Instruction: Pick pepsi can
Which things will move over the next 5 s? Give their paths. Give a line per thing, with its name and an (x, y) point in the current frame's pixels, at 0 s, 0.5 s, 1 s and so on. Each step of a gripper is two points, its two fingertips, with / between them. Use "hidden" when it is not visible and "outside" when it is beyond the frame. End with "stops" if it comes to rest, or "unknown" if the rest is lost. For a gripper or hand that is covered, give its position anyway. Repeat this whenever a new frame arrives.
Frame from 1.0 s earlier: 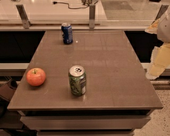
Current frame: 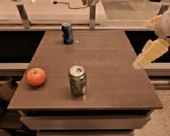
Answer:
robot gripper: (136, 66)/(144, 24) (118, 57)/(133, 22) (100, 49)/(121, 20) (92, 42)/(115, 16) (87, 38)/(110, 13) (83, 35)/(106, 14) (77, 35)/(99, 16) (72, 35)/(93, 17) (67, 35)/(88, 19) (64, 37)/(84, 22) (62, 38)/(81, 25)

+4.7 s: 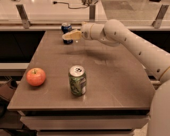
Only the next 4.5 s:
blue pepsi can: (67, 34) (67, 34) (67, 34) (67, 34) (66, 34) (65, 35) (64, 35) (64, 34) (65, 30) (65, 26)
robot gripper: (63, 37)/(82, 23) (62, 38)/(80, 25) (60, 39)/(78, 27) (59, 38)/(74, 28) (60, 36)/(65, 30) (60, 35)/(63, 31) (59, 35)/(63, 31) (59, 34)/(63, 30) (60, 31)/(64, 26) (61, 27)/(65, 23)

